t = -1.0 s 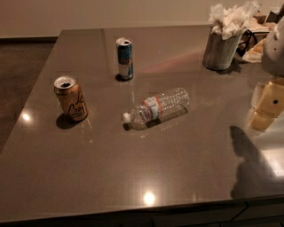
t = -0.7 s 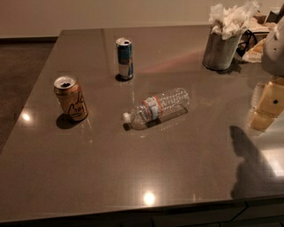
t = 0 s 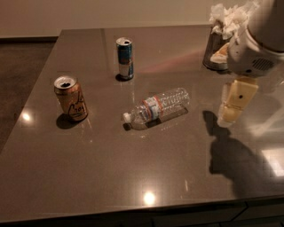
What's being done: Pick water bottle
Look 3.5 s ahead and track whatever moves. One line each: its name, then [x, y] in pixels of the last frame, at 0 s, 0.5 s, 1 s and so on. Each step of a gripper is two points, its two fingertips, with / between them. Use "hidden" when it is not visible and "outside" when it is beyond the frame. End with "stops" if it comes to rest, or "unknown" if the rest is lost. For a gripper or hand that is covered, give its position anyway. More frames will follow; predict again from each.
clear plastic water bottle: [157, 107] [157, 107] [157, 107] [157, 107] [157, 107] [158, 105] [160, 98] [160, 84]
robot gripper: [224, 124]/[212, 60] [200, 122]/[186, 64] [185, 124]/[166, 70] [174, 128]/[153, 79] [166, 130]/[145, 90] [160, 120]/[148, 96] [159, 110]/[150, 89] [161, 96]/[150, 75]

